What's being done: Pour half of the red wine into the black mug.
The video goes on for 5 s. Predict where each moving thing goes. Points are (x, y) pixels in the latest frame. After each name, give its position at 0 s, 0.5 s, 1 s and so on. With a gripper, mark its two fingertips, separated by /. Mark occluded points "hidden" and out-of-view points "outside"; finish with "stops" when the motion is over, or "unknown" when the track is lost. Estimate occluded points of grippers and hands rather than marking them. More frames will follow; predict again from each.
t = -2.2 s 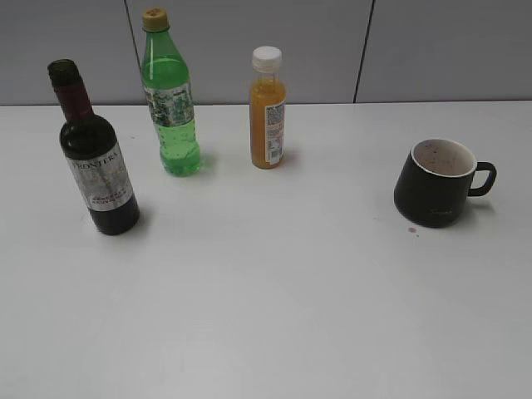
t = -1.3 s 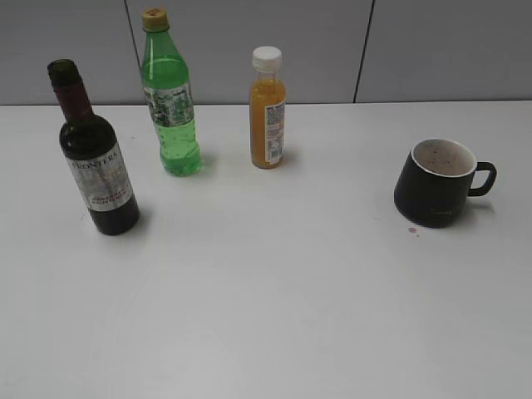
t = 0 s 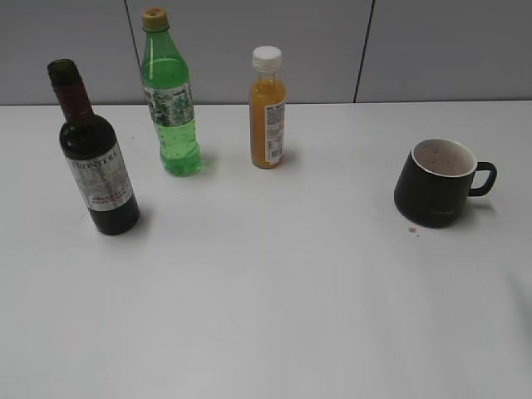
robot's right gripper: outside (487, 166)/outside (505, 190)/outside (503, 186)/outside (493, 185)/outside (488, 179)/(529, 174) (480, 175)/(520, 169) (474, 173)/(512, 168) (472, 169)/(510, 163) (469, 162)/(503, 155) (469, 165)/(494, 159)

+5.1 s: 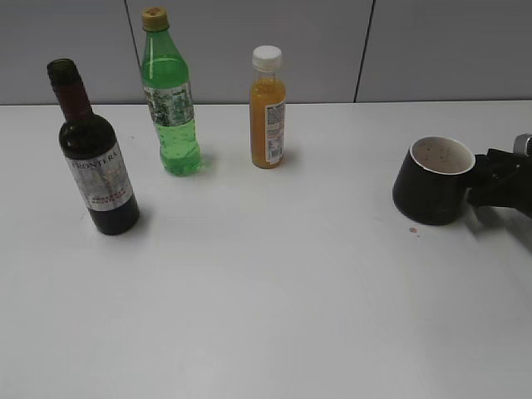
black mug: (436, 180) (439, 183) (396, 181) (341, 177) (310, 189) (286, 205) (271, 216) stops
robot's right gripper: (469, 164)/(493, 158) (473, 161)/(475, 161) (456, 149)/(458, 148) (348, 136)/(349, 135) (278, 156)/(279, 154) (266, 178)/(267, 176) (269, 181)/(270, 180) (277, 184)/(283, 174) (313, 185)/(318, 174) (368, 159)/(377, 146) (472, 87)/(515, 80)

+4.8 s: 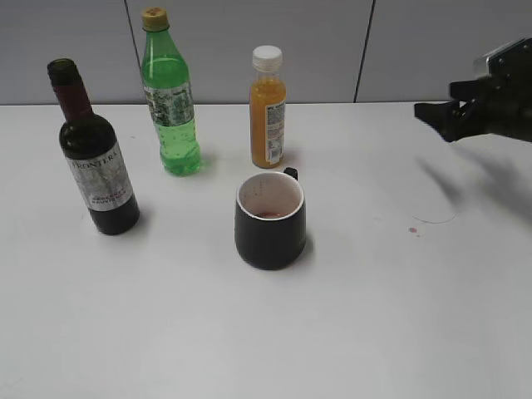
robot's right gripper: (423, 110)/(456, 92) outside outside outside outside outside outside stops

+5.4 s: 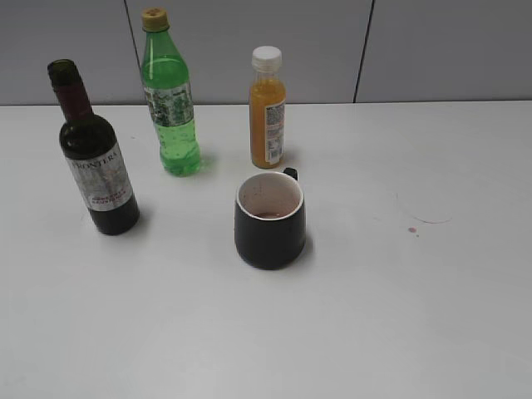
robot's left gripper: outside outside outside outside outside/(4, 144) (20, 183)/(77, 196) (52, 179)/(105, 191) (68, 160)/(120, 171) (87, 159)/(135, 169) (96, 157)/(137, 165) (97, 157)/(134, 164)

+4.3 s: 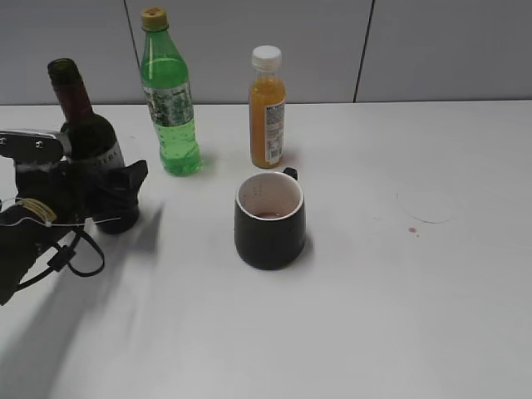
red wine bottle: (95, 155) (94, 152) (111, 153) (137, 156) (144, 159) (144, 156) (155, 150) (154, 158) (158, 161) (156, 161) (155, 155)
robot's left gripper: (92, 156)/(140, 165) (96, 157)/(134, 164) (103, 156)/(141, 165) (134, 158)/(174, 171) (132, 150)/(170, 173) (117, 143)/(153, 170) (132, 129)/(159, 162) (137, 129)/(152, 166) (145, 128)/(151, 165) stops

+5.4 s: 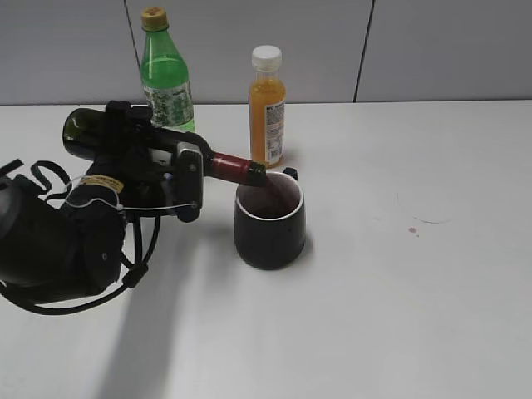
red wine bottle: (154, 150) (152, 146) (151, 144) (151, 144) (151, 143) (151, 143) (155, 139) (163, 134) (151, 123) (111, 127) (81, 138)
robot's left gripper: (144, 113)/(145, 151) (141, 108)/(141, 146) (142, 107)/(142, 145) (143, 107)/(142, 145) (142, 106)/(141, 144) (143, 106)/(141, 144) (141, 105)/(142, 143) (143, 104)/(160, 143) (136, 112)/(177, 133) (113, 143)/(152, 150) (88, 149)/(119, 167)

